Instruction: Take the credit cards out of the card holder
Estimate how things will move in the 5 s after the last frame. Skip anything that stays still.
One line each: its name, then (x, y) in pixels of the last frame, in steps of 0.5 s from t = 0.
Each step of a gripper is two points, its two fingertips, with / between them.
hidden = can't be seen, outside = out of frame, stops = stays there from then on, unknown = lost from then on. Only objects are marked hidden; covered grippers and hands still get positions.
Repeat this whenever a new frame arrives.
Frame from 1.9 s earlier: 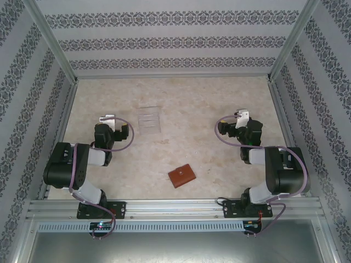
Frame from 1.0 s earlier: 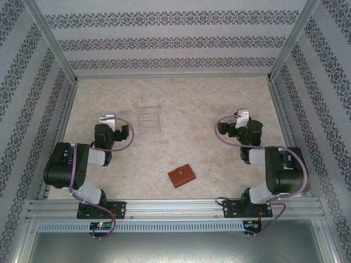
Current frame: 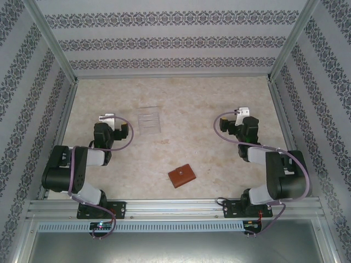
clear acrylic card stand: (149, 121) (149, 121) (149, 121) (149, 121) (149, 121) (150, 121) (155, 121) (171, 123) stops
robot's left gripper: (105, 123)/(123, 123) (98, 109)/(118, 105) (113, 122)/(129, 117) (131, 119)/(138, 116) (136, 114)/(140, 113) (138, 114)/(139, 114) (143, 115)/(144, 115) (161, 116)/(161, 116) (159, 116)/(161, 116) (157, 114)/(161, 114) (140, 119)/(147, 119)
robot's right gripper: (224, 118)/(243, 117) (217, 113)/(235, 112) (201, 130)/(216, 129) (195, 139)/(211, 137) (198, 139)/(214, 137) (198, 139)/(214, 137) (199, 139)/(215, 137) (202, 136)/(219, 135) (203, 136)/(221, 135) (196, 142)/(213, 142) (187, 168)/(194, 152)

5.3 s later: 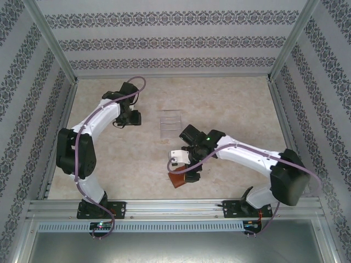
brown leather card holder: (182, 176) (182, 176) (182, 175) (182, 175) (180, 167) (178, 163) stops
robot's left gripper: (127, 124)/(137, 123) (113, 124)/(128, 123) (105, 127)/(120, 125) (105, 128)/(119, 125) (105, 128)/(118, 125) (106, 129)/(119, 125) (109, 129)/(122, 126) (130, 135)/(138, 132) (162, 144)/(162, 144) (170, 151)/(170, 151) (172, 155)/(172, 154)
robot's right gripper: (186, 178)/(184, 160) (184, 182)/(177, 165) (185, 183)/(178, 167) (183, 182)/(179, 166) (176, 171)/(184, 160) (170, 161)/(183, 160) (169, 161)/(184, 161) (172, 152)/(188, 152) (181, 155)/(190, 156) (178, 156)/(186, 157) (174, 159)/(183, 160)

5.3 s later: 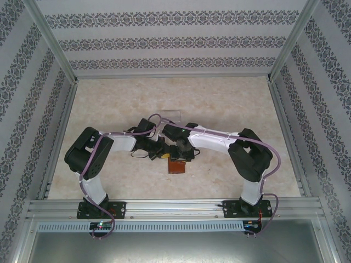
robot's left gripper: (172, 155)/(172, 155) (172, 155)/(172, 155) (172, 155)/(172, 155) (171, 155)/(171, 155) (168, 154)/(169, 154) (171, 155)/(179, 153) (170, 157)/(184, 157) (172, 159)/(188, 160) (169, 160)/(185, 161) (168, 156)/(182, 157) (164, 157)/(176, 159)
robot's right gripper: (175, 161)/(183, 161) (177, 161)/(183, 161) (179, 160)/(182, 160) (185, 159)/(189, 159) (190, 160)/(193, 160) (194, 160)/(197, 161) stops

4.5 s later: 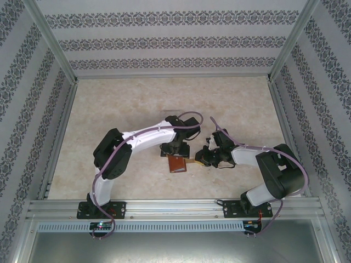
robot's left gripper: (168, 156)/(182, 158) (164, 157)/(176, 159) (170, 158)/(186, 159) (167, 159)/(183, 161) (165, 161)/(180, 162) (163, 157)/(174, 158) (166, 159)/(181, 159) (165, 161)/(181, 160) (164, 160)/(180, 158) (162, 160)/(178, 158) (165, 161)/(181, 159)

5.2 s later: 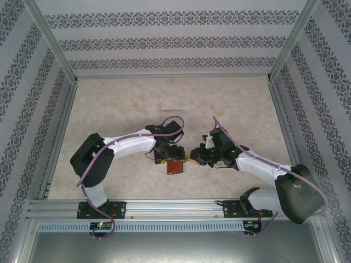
robot's left gripper: (165, 162)/(181, 159) (164, 160)/(177, 158) (165, 158)/(172, 157) (161, 160)/(163, 160) (161, 155)/(161, 155) (163, 155)/(163, 155) (162, 155)/(163, 155) (152, 161)/(158, 160) (147, 162)/(155, 163) (144, 156)/(152, 156) (155, 150)/(161, 149)
robot's right gripper: (189, 158)/(189, 158) (189, 158)/(190, 159) (190, 159)/(190, 160) (192, 161)/(193, 161) (190, 152)/(191, 153) (191, 148)/(199, 149) (178, 153)/(188, 154) (178, 158)/(186, 159) (179, 158)/(186, 159) (180, 157)/(186, 159) (180, 155)/(185, 157)

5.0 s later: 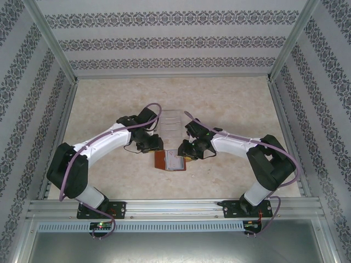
robot's left gripper: (155, 150)/(161, 149) (164, 155)/(167, 154) (162, 160)/(167, 159) (165, 155)/(167, 154) (169, 155)/(170, 154) stops

